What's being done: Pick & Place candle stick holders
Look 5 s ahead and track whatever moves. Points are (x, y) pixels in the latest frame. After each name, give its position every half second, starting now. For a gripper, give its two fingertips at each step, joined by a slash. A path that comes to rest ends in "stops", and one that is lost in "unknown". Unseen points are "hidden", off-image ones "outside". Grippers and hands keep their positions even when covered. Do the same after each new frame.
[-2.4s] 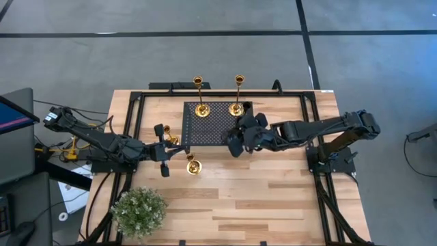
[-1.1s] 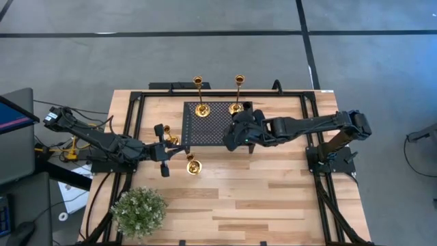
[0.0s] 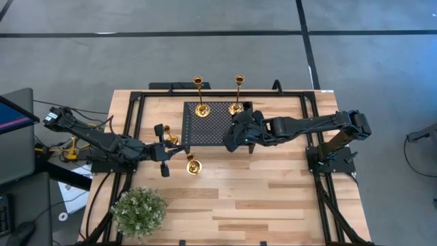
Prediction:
robot's right gripper: (231, 127)/(232, 126) (232, 129)/(234, 127) (232, 140)/(234, 138) (243, 150)/(243, 150) (248, 156)/(248, 156) (239, 171)/(239, 171) (240, 164)/(240, 164) (244, 159)/(244, 159) (247, 159)/(247, 159) (258, 154)/(258, 154) (261, 157)/(261, 157)

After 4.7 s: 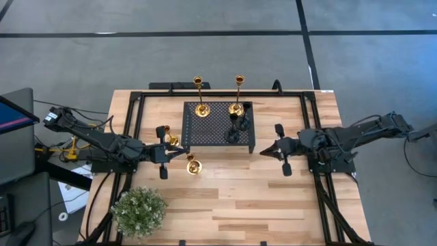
robot's left gripper: (185, 150)/(185, 151) (185, 150)/(185, 151) (185, 150)/(185, 151) (185, 150)/(185, 151) (185, 150)/(185, 151) (185, 147)/(185, 147) (179, 144)/(179, 144) (176, 141)/(176, 142) (169, 130)/(169, 130) (172, 115)/(172, 116) (168, 114)/(168, 114)

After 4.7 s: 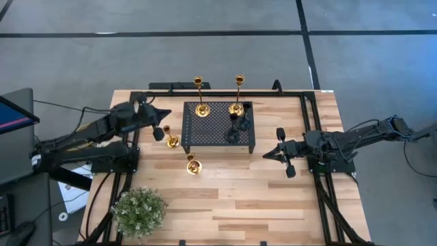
robot's left gripper: (171, 111)/(171, 111) (166, 117)/(166, 117) (165, 120)/(165, 121) (161, 123)/(161, 123) (162, 126)/(162, 126) (164, 121)/(164, 121) (157, 114)/(157, 114) (151, 127)/(151, 127) (160, 134)/(160, 134) (161, 134)/(162, 136) (165, 132)/(167, 138)

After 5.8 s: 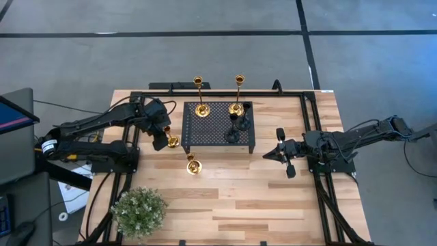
short gold candlestick holder: (171, 138) (171, 138) (171, 138) (171, 138) (171, 138) (171, 138) (171, 138) (171, 138) (171, 137) (168, 135) (164, 130)
robot's left gripper: (165, 132)/(167, 138) (164, 132)/(166, 138) (166, 123)/(168, 128) (168, 115)/(171, 120) (164, 122)/(166, 127) (163, 122)/(165, 127) (162, 124)/(165, 129) (163, 122)/(166, 127) (165, 124)/(167, 126) (165, 123)/(167, 126) (163, 130)/(165, 133)

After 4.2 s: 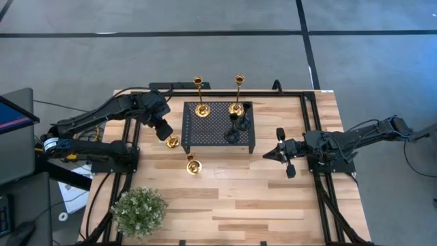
short gold candlestick holder: (171, 137) (167, 133) (163, 128) (164, 122) (173, 120) (187, 131) (188, 125) (190, 120) stops
robot's left gripper: (165, 123)/(167, 125) (165, 126)/(167, 129) (164, 128)/(165, 130) (153, 119)/(153, 119) (155, 111)/(155, 112) (176, 123)/(177, 123) (180, 114)/(181, 115) (180, 111)/(180, 112) (181, 111)/(182, 112) (181, 113)/(181, 114) (180, 108)/(182, 110)

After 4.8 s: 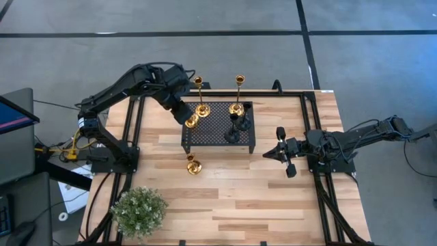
robot's left gripper: (180, 110)/(181, 111) (181, 109)/(183, 111) (183, 113)/(184, 114) (183, 113)/(184, 114) (181, 106)/(183, 109) (181, 106)/(184, 109) (182, 106)/(185, 110) (182, 103)/(185, 107) (179, 97)/(182, 101) (186, 106)/(186, 106) (192, 128)/(192, 128)

